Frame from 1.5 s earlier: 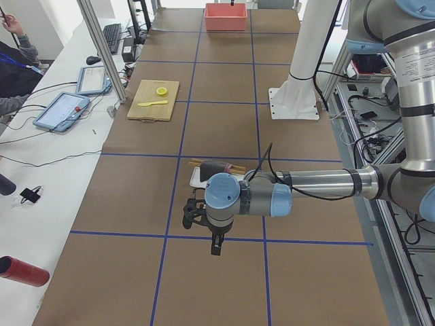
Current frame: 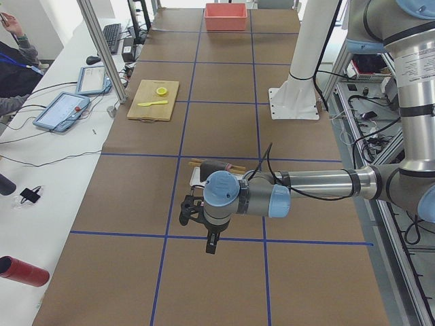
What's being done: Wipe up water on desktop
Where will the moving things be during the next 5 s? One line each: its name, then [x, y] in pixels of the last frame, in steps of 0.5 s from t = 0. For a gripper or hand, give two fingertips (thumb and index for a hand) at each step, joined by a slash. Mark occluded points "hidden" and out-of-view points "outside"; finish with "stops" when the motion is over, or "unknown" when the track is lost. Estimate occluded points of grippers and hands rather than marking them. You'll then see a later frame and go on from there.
dark grey cloth: [213, 170] [213, 170] [213, 170] [213, 170] [213, 170] [213, 170] [213, 170] [213, 171] [212, 171] [211, 171] [206, 162]
robot's left gripper: [210, 247]/[216, 222] [191, 230]/[200, 207] [181, 200]/[194, 180] [196, 177]/[205, 158] [204, 171]/[211, 154] [205, 168]/[209, 159] [204, 169]/[208, 161] [204, 169]/[207, 162] [204, 170]/[207, 163] [204, 168]/[205, 165] [203, 161]/[203, 161]

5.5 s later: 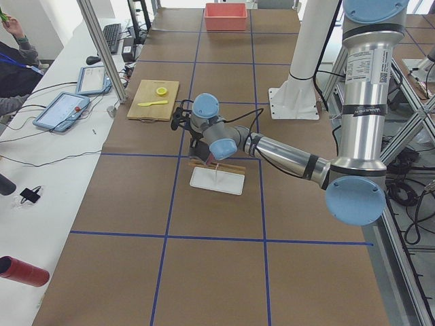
dark grey cloth: [201, 152] [187, 118] [181, 93] [184, 78] [189, 66] [194, 59] [199, 56] [204, 53] stops
robot's left gripper: [195, 141]/[196, 141] [181, 106]/[181, 105] [178, 81]/[178, 81] [178, 68]/[178, 68] [184, 55]/[183, 55] [196, 47]/[196, 47] [202, 44]/[202, 43] [203, 43]/[203, 43] [203, 43]/[203, 43] [203, 43]/[203, 43] [204, 50]/[201, 43]
robot's right gripper: [225, 3]/outside [217, 8]/[211, 3] [212, 25]/[203, 21] [214, 53]/[202, 46] [218, 64]/[206, 55] [215, 64]/[204, 55] [212, 64]/[204, 56] [208, 63]/[205, 60] stops

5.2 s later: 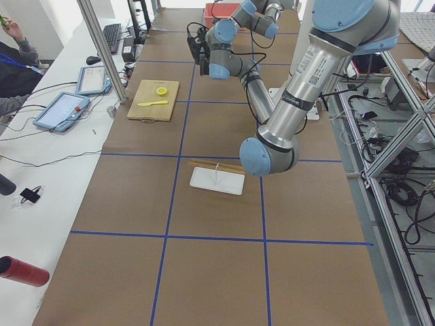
dark grey cloth: [206, 56] [197, 51] [189, 45] [185, 41] [185, 38] [186, 36] [198, 32] [209, 28] [213, 38] [212, 56] [211, 71]
green-handled reacher tool: [5, 25] [8, 26] [12, 27] [13, 27] [13, 28] [13, 29] [17, 29] [20, 30] [21, 32] [21, 34] [20, 37]
human hand: [3, 26]/[4, 19] [5, 26]/[8, 21] [8, 27]/[12, 23] [9, 28]/[14, 24] [8, 28]/[14, 25] [8, 29]/[14, 26] [10, 29]/[16, 26] [12, 29]/[18, 25] [13, 29]/[19, 27] [13, 31]/[19, 31] [13, 32]/[20, 35]
robot's left gripper: [204, 57]/[200, 44] [199, 82]/[196, 63] [190, 115]/[191, 96] [186, 157]/[191, 138] [194, 208]/[202, 188] [216, 237]/[218, 214] [221, 242]/[220, 218] stops
robot's right gripper: [205, 59]/[204, 59] [195, 50]/[195, 50] [186, 42]/[186, 42] [181, 36]/[181, 36] [183, 37]/[183, 36] [187, 35]/[187, 35] [202, 32]/[202, 32] [217, 24]/[217, 24] [215, 30]/[215, 30] [210, 54]/[209, 54] [212, 76]/[212, 76]

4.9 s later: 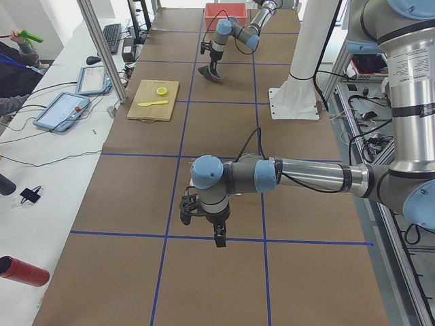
dark grey cloth: [211, 73] [216, 63] [221, 52] [225, 47] [223, 54] [221, 61] [221, 65] [227, 63] [230, 61] [227, 59] [225, 58]
robot's right gripper: [211, 75]/[211, 75] [217, 74]/[217, 74] [227, 55]/[227, 55] [230, 37]/[230, 37] [226, 37]/[226, 36] [219, 51]/[219, 51] [223, 71]/[223, 71] [230, 67]/[230, 67] [237, 53]/[237, 52] [235, 44]/[235, 44] [228, 48]/[228, 48]

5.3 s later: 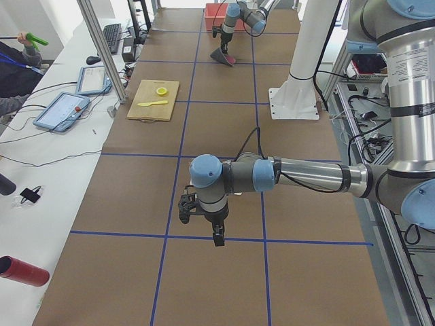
dark grey cloth: [223, 56] [222, 72] [216, 67] [206, 51] [200, 36] [214, 24] [228, 11] [239, 1] [236, 1] [235, 6] [235, 12]
green-handled reacher tool: [26, 39] [24, 36] [23, 34] [21, 33] [20, 33] [19, 32] stops
human hand: [20, 34]/[26, 35] [18, 31]/[24, 33] [16, 30]/[22, 31] [13, 30]/[20, 31] [11, 29]/[18, 30] [11, 29]/[17, 29] stops
robot's left gripper: [221, 243]/[221, 219] [220, 242]/[220, 218] [219, 242]/[219, 218] [219, 241]/[219, 217] [215, 237]/[217, 213] [213, 233]/[218, 210] stops
robot's right gripper: [223, 57]/[223, 56] [222, 74]/[222, 73] [221, 76]/[221, 76] [206, 58]/[206, 58] [202, 30]/[202, 30] [209, 8]/[209, 8] outside outside outside outside outside

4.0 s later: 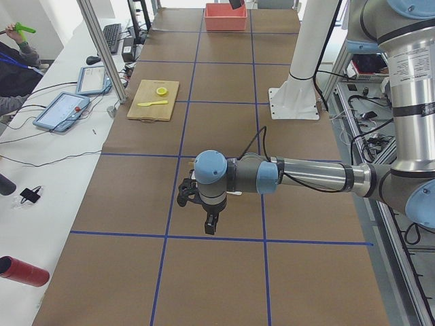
dark grey cloth: [236, 1] [235, 6] [235, 12] [235, 16] stops
green-handled reacher tool: [17, 30] [17, 30] [16, 30] [16, 31] [15, 34] [14, 36] [12, 37] stops
human hand: [8, 27]/[14, 27] [9, 26]/[15, 27] [10, 26]/[16, 27] [10, 26]/[16, 27] [11, 30]/[17, 30] [12, 32]/[18, 32] [13, 32]/[19, 32] [13, 33]/[19, 33] [13, 36]/[19, 34] stops
robot's right gripper: outside outside outside [219, 8]/[220, 2] [221, 8]/[220, 1] [224, 9]/[222, 2] [225, 8]/[223, 2] [224, 6]/outside stops

